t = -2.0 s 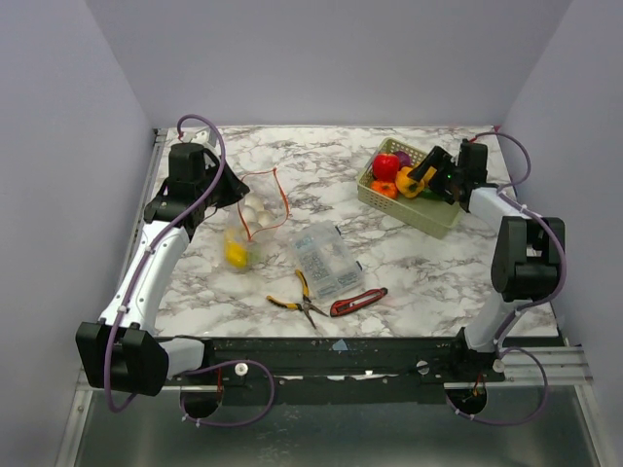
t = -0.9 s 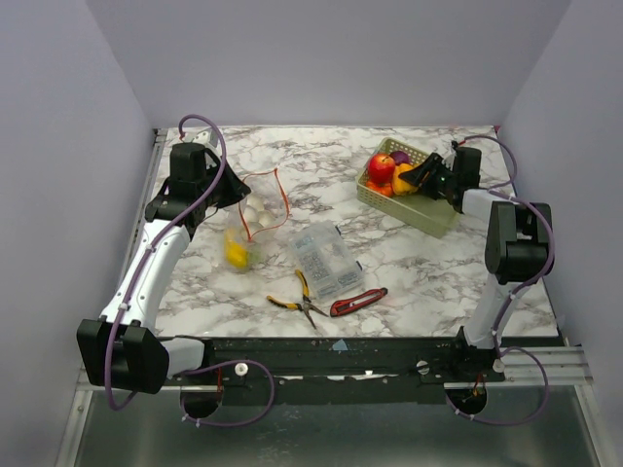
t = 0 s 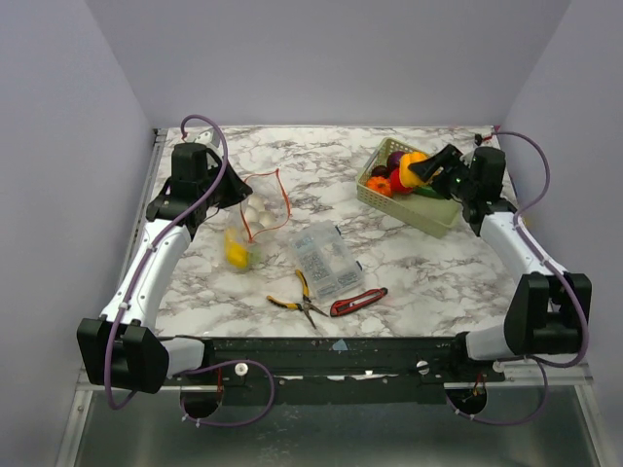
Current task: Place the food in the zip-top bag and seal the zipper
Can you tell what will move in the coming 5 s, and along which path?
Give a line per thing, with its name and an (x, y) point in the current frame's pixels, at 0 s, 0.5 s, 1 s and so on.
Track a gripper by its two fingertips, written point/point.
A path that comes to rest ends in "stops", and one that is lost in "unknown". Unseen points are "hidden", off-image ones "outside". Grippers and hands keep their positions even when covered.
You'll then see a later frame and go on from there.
yellow bell pepper: (414, 169) (311, 172) (264, 211) (266, 215) (268, 217) (261, 224) (247, 237) (240, 246) stops
red apple: (402, 181) hidden (404, 197) stops
white garlic cluster: (256, 213) (256, 213) (256, 213) (256, 213) (256, 213) (254, 216) (251, 223) (249, 226) (250, 225) stops
robot's left gripper: (251, 189)/(251, 188) (251, 189)/(251, 189) (251, 189)/(251, 189) (251, 189)/(251, 189) (251, 189)/(251, 189) (251, 189)/(251, 189) (224, 185)/(225, 185) (233, 189)/(234, 189) (238, 190)/(238, 190) stops
robot's right gripper: (412, 168)/(425, 178) (312, 173)/(327, 175) (264, 213)/(283, 209) (256, 213)/(283, 207) (266, 207)/(294, 202) (284, 204)/(291, 203) (253, 201)/(253, 201) (250, 207)/(269, 202) (332, 154)/(357, 156) (399, 173)/(429, 184) (393, 188)/(421, 198)

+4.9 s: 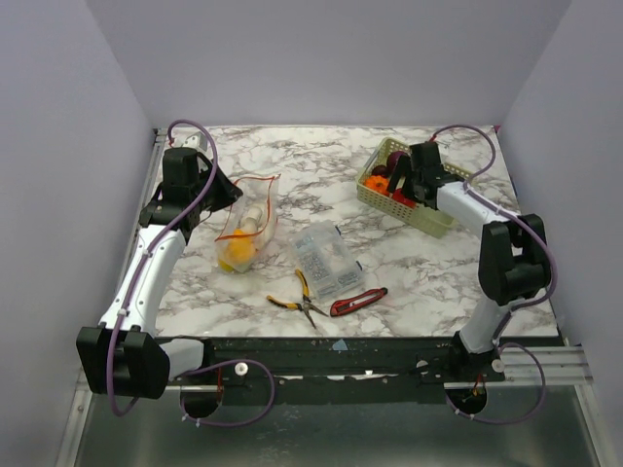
red apple: (405, 197) (402, 196) (407, 188) (323, 189) (288, 195) (270, 202) (258, 217) (255, 231) stops
robot's right gripper: (395, 188)/(423, 198) (396, 191)/(416, 198) (403, 174)/(423, 183) (323, 175)/(343, 178) (245, 189)/(268, 180) (252, 196)/(276, 188) (257, 191)/(289, 181) (290, 181)/(325, 174) (391, 167)/(423, 177) (376, 174)/(403, 186) (371, 184)/(390, 195)

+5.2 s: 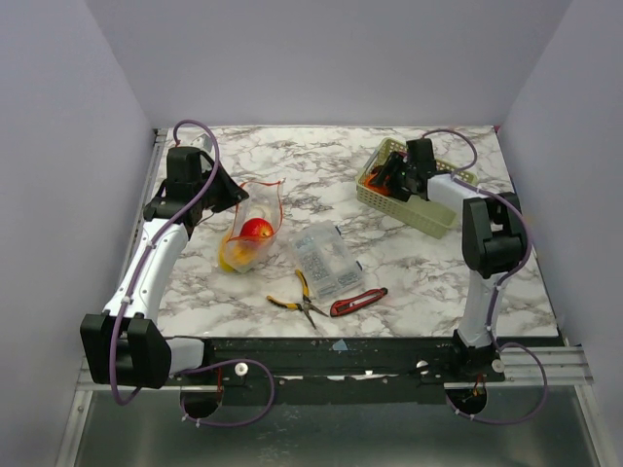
clear zip-top bag with red zipper: (250, 226) (250, 226) (250, 226) (250, 226) (250, 227) (250, 227) (248, 226) (239, 223) (232, 229) (235, 236) (237, 236)
yellow bell pepper: (241, 251) (241, 251) (241, 251) (241, 251) (241, 253) (242, 253) (240, 253) (232, 251) (227, 256) (229, 262) (229, 262)
red apple: (256, 232) (257, 233) (257, 233) (257, 233) (256, 233) (259, 233) (256, 233) (247, 232) (241, 237) (244, 243) (245, 243)
small orange pumpkin: (378, 183) (385, 170) (333, 170) (272, 170) hidden (262, 207) (260, 203) (251, 200) (244, 206) (244, 212) (245, 212)
oblong yellow food piece: (226, 255) (226, 255) (226, 255) (226, 255) (226, 255) (227, 254) (225, 253) (217, 250) (211, 255) (211, 261) (211, 261)
robot's left gripper: (247, 193)/(247, 193) (247, 193)/(247, 193) (248, 193)/(248, 193) (248, 193)/(248, 193) (248, 193)/(248, 193) (248, 193)/(248, 193) (247, 193)/(247, 193) (239, 188)/(240, 188) (230, 197)/(230, 197) (233, 201)/(233, 201) (234, 200)/(235, 200)
robot's right gripper: (373, 184)/(388, 193) (382, 168)/(397, 178) (356, 162)/(372, 170) (269, 172)/(290, 168) (256, 197)/(279, 188) (254, 198)/(287, 185) (272, 208)/(295, 203) (266, 214)/(266, 214) (252, 221)/(255, 220) (285, 185)/(310, 182) (400, 158)/(423, 171)

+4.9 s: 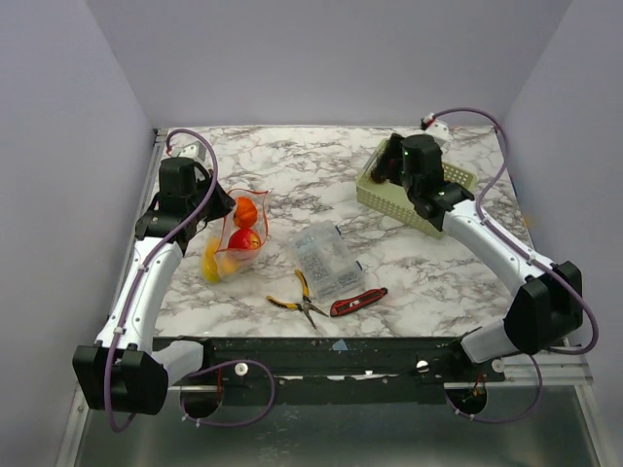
small dark plum: (379, 174) (379, 174) (379, 174) (378, 174) (377, 173) (380, 173) (381, 171) (349, 171) (263, 200) (255, 213) (259, 223)
robot's right gripper: (382, 158)/(407, 167) (406, 172)/(424, 189) (381, 170)/(393, 186) (378, 166)/(387, 181) (378, 165)/(385, 177) (379, 169)/(385, 178) (389, 161)/(394, 170) (340, 165)/(350, 169) (256, 199)/(267, 192) (249, 210)/(266, 200) (254, 200)/(280, 189)

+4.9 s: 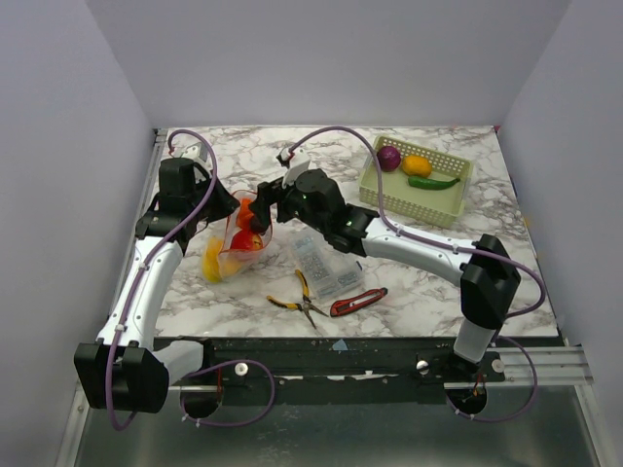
clear zip-top bag with red zipper: (237, 236) (237, 236) (238, 236) (240, 241) (244, 246) (252, 250) (255, 251) (253, 249) (251, 249) (250, 257) (249, 260)
yellow bell pepper: (229, 262) (229, 262) (229, 262) (229, 265) (233, 273) (240, 275) (241, 275) (234, 273) stops
red apple: (247, 244) (247, 244) (246, 245) (245, 249) (242, 255) (244, 259) (242, 257) (239, 256) (237, 258) (241, 267) (237, 266)
small orange pumpkin: (247, 214) (246, 213) (245, 214) (248, 214) (246, 217) (248, 219) (251, 220) (256, 224) (262, 230) (266, 232) (267, 239)
small dark plum: (259, 223) (260, 224) (258, 225) (253, 228) (248, 233) (251, 236) (259, 241) (260, 248) (263, 256) (266, 262) (262, 264)
oblong yellow food piece: (211, 261) (211, 261) (211, 261) (218, 266) (229, 278) (238, 285) (239, 285) (229, 281) stops
robot's left gripper: (238, 201)/(238, 201) (238, 201)/(238, 201) (238, 202)/(238, 202) (237, 212)/(240, 211) (242, 237)/(272, 246) (237, 230)/(254, 237) (241, 234)/(242, 234) (244, 230)/(244, 230) (247, 234)/(248, 234) (246, 195)/(276, 221) (267, 222)/(272, 227)
robot's right gripper: (250, 205)/(276, 192) (266, 190)/(284, 188) (261, 207)/(271, 208) (262, 216)/(262, 216) (253, 219)/(253, 219) (249, 215)/(249, 215) (251, 214)/(273, 213) (283, 220)/(296, 196) (271, 214)/(271, 212) (272, 225)/(272, 224) (276, 223)/(275, 220)

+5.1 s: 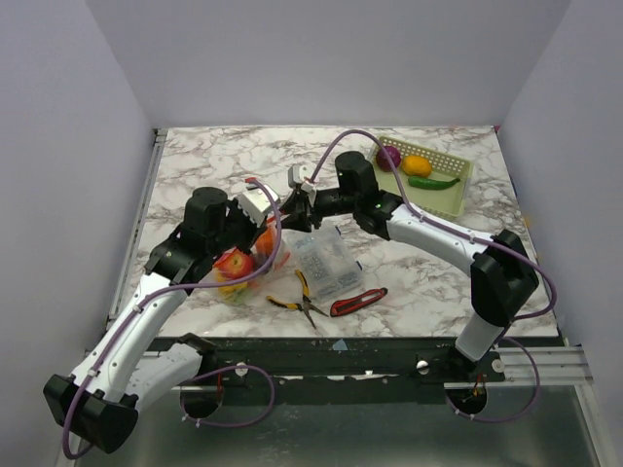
red apple: (236, 266) (235, 269) (234, 270) (234, 270) (233, 269) (232, 269) (231, 269) (239, 278) stops
small orange pumpkin: (267, 241) (269, 248) (269, 249) stops
small dark plum: (261, 265) (260, 269) (260, 270) (261, 271) (261, 272) (260, 272) (259, 272) (265, 279) stops
robot's left gripper: (267, 226)/(268, 226) (270, 235)/(270, 235) (264, 225)/(277, 237) (277, 212)/(284, 219) (283, 218)/(284, 220) (280, 219)/(282, 222) (277, 220)/(278, 221) (269, 228)/(270, 229) (278, 225)/(279, 226) (273, 217)/(286, 230) (261, 227)/(269, 235)
robot's right gripper: (276, 226)/(276, 214) (271, 231)/(271, 218) (271, 229)/(271, 229) (271, 231)/(271, 231) (272, 231)/(272, 231) (272, 230)/(272, 230) (273, 226)/(273, 226) (273, 218)/(273, 218) (278, 240)/(275, 219) (274, 233)/(274, 233) (275, 234)/(275, 234)

